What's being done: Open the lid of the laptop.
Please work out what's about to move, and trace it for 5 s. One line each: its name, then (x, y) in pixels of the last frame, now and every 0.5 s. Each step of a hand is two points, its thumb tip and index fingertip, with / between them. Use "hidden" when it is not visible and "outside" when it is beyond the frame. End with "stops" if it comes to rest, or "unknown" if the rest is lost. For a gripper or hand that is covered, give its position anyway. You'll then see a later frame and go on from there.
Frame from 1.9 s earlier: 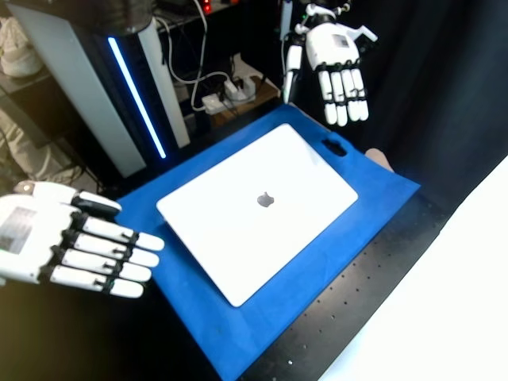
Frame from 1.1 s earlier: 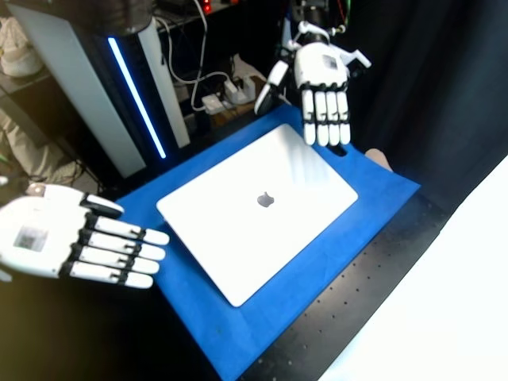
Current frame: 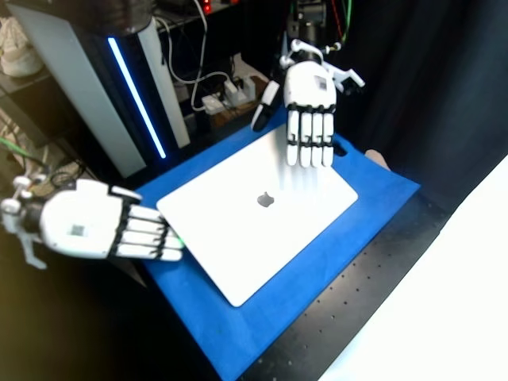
silver laptop: (256, 210) (260, 206) (262, 204) (263, 204) (264, 203) (264, 203) (265, 203) (266, 203) (270, 202) (274, 202) (279, 201)
left robot hand: (141, 198)/(175, 218) (151, 200)/(185, 217) (153, 197)/(188, 213) (154, 194)/(191, 210) (155, 192)/(192, 208) (157, 190)/(193, 207) (160, 187)/(194, 205) (163, 185)/(195, 203) (162, 185)/(198, 204) (162, 185)/(201, 204) (162, 185)/(203, 205)
right robot hand: (255, 130)/(292, 164) (256, 131)/(290, 165) (254, 130)/(292, 165) (252, 131)/(290, 166) (246, 138)/(281, 179) (237, 146)/(267, 193) (231, 143)/(257, 185) (225, 139)/(247, 178) (230, 143)/(252, 187) (235, 147)/(256, 196) (240, 151)/(261, 206)

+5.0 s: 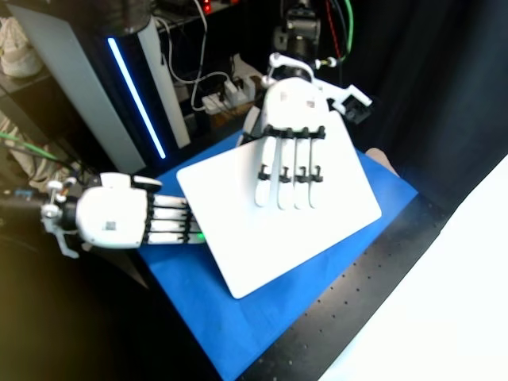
silver laptop: (279, 201) (285, 201) (291, 203) (295, 205) (295, 204) (295, 203) (295, 202) (295, 202) (298, 205) (304, 214) (312, 217)
left robot hand: (162, 185)/(203, 205) (163, 184)/(207, 203) (164, 184)/(210, 202) (166, 182)/(213, 199) (168, 178)/(216, 193) (171, 173)/(220, 186) (190, 171)/(236, 179) (202, 171)/(240, 177) (203, 171)/(240, 179) (204, 172)/(241, 180) (206, 174)/(244, 181)
right robot hand: (240, 151)/(261, 206) (248, 152)/(271, 215) (259, 157)/(288, 230) (267, 162)/(302, 243) (264, 161)/(298, 236) (262, 159)/(294, 229) (260, 158)/(291, 225) (262, 157)/(291, 224) (272, 161)/(316, 236) (292, 182)/(363, 280) (314, 211)/(416, 323)

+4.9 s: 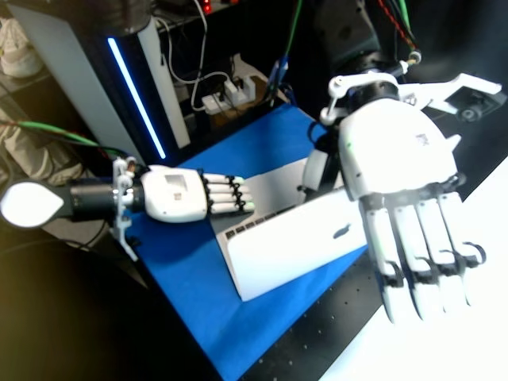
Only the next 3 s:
silver laptop: (311, 217) (316, 217) (322, 220) stops
left robot hand: (205, 174)/(243, 181) (211, 174)/(249, 182) (215, 175)/(253, 183) (211, 173)/(254, 187) (208, 171)/(255, 190) (188, 169)/(233, 197) (164, 168)/(206, 205)
right robot hand: (310, 205)/(405, 321) (330, 235)/(463, 331) (339, 233)/(479, 319) (305, 196)/(406, 233) (270, 159)/(333, 147) (265, 138)/(330, 111) (267, 122)/(344, 87)

